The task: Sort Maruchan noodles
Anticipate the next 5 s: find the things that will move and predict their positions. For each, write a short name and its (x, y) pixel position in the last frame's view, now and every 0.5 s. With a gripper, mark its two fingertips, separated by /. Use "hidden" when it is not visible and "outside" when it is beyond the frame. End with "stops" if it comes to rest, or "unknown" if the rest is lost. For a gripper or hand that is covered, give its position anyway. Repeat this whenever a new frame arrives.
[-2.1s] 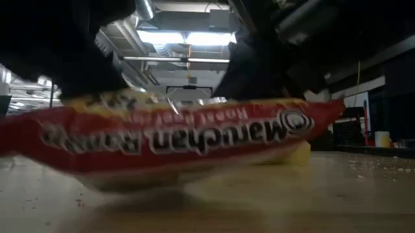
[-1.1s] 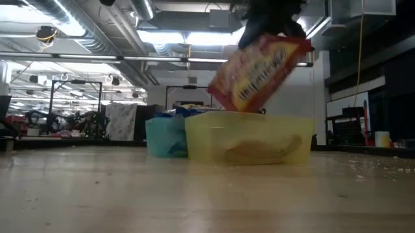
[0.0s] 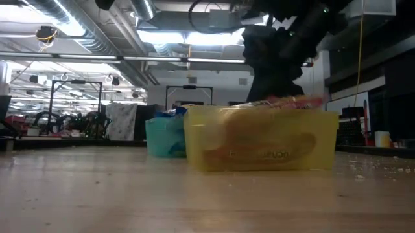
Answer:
red Maruchan ramen packet: (268, 124) (269, 131) (269, 131) (269, 131) (272, 132) (268, 133) (273, 133) (286, 131) (292, 131) stops
red Maruchan ramen packet: hidden hidden hidden hidden (117, 156) (99, 158) (75, 161) (67, 163) (65, 163) (70, 162) (70, 162)
red Maruchan ramen packet: (259, 153) (259, 153) (259, 153) (259, 153) (263, 153) (261, 151) (266, 151) (278, 151) (283, 151) stops
yellow plastic bin: (261, 138) (261, 138) (261, 138) (261, 138) (264, 138) (266, 139) (274, 140) (288, 140) (295, 140) stops
robot's left gripper: outside outside outside outside (76, 145)/(61, 141) (71, 146)/(57, 139) (26, 142)/(4, 128) (21, 163)/outside (50, 133)/(33, 119) (28, 69)/outside (3, 86)/outside
robot's right gripper: (245, 105)/(247, 107) (242, 54)/(250, 74) (256, 29)/(261, 56) (253, 28)/(259, 54) outside/(253, 8) (232, 102)/(248, 122) (204, 99)/(225, 121) (196, 99)/(219, 125) (195, 69)/(213, 97) (206, 1)/(206, 29) (185, 101)/(206, 118)

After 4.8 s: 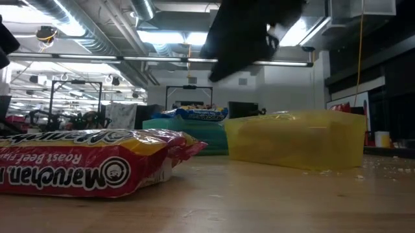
red Maruchan ramen packet: (70, 162) (70, 162) (87, 161) (103, 160) (108, 158) (109, 157) (106, 149) (122, 139) (182, 122) (212, 138) (224, 152)
robot's left gripper: outside outside (28, 157)/(2, 154) (50, 151)/(31, 145) (56, 145)/(39, 137) (83, 135)/(73, 123) (119, 123)/(113, 111) (103, 48)/(91, 16) (102, 23)/outside (112, 23)/outside (124, 38)/(116, 16)
robot's right gripper: (201, 56)/(210, 78) (205, 135)/(209, 136) (200, 143)/(197, 139) (199, 150)/(195, 147) (198, 168)/(197, 164) (197, 165)/(197, 165) (191, 129)/(191, 129) (197, 115)/(197, 115) (229, 85)/(229, 85) (254, 56)/(254, 56) (265, 64)/(266, 64)

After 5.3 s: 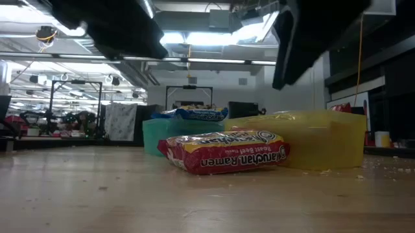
red Maruchan ramen packet: (292, 131) (286, 131) (281, 131) stops
red Maruchan ramen packet: (224, 152) (224, 152) (224, 152) (224, 152) (222, 152) (215, 153) (203, 158) stops
red Maruchan ramen packet: (283, 151) (278, 151) (272, 150) stops
yellow plastic bin: (295, 140) (287, 140) (280, 140) (275, 140) stops
robot's left gripper: (167, 56)/(164, 40) (188, 66)/(186, 51) (188, 81)/(186, 69) (169, 117)/(165, 110) (151, 143)/(147, 140) (143, 130)/(136, 118) (120, 122)/(112, 107) (128, 112)/(129, 95) (131, 96)/(133, 73) (135, 103)/(138, 80) (142, 130)/(147, 104)
robot's right gripper: (282, 80)/(276, 84) (353, 173)/(336, 155) (331, 152)/(321, 136) (274, 132)/(278, 127) (246, 135)/(256, 133) (246, 150)/(250, 152) (253, 104)/(247, 122) (273, 125)/(296, 140) (240, 119)/(275, 144) (231, 128)/(264, 158) (226, 124)/(259, 154)

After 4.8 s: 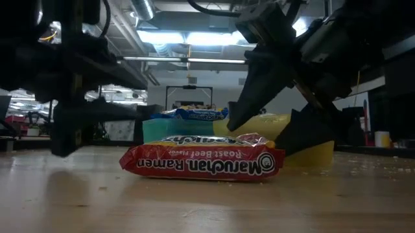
red Maruchan ramen packet: (203, 158) (202, 157) (200, 155) (196, 140) (218, 113) (260, 85) (272, 86) (275, 102) (275, 106) stops
robot's left gripper: (141, 116)/(144, 90) (156, 143)/(165, 118) (168, 139)/(177, 113) (182, 103)/(189, 73) (200, 53)/(202, 23) outside outside outside outside outside outside
robot's right gripper: (227, 125)/(260, 155) (217, 124)/(250, 155) (219, 142)/(231, 154) (211, 131)/(211, 131) (235, 85)/(235, 85) (266, 53)/(266, 53) (279, 65)/(279, 65) (288, 90)/(288, 90) (297, 106)/(309, 110) (295, 57)/(308, 68) outside

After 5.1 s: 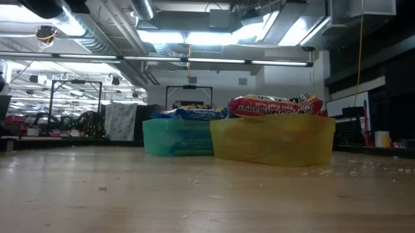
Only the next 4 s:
robot's left gripper: outside outside (95, 8)/outside (85, 2)/outside stops
robot's right gripper: outside (344, 11)/(340, 26) (335, 46)/(330, 59) (334, 51)/(330, 63) stops

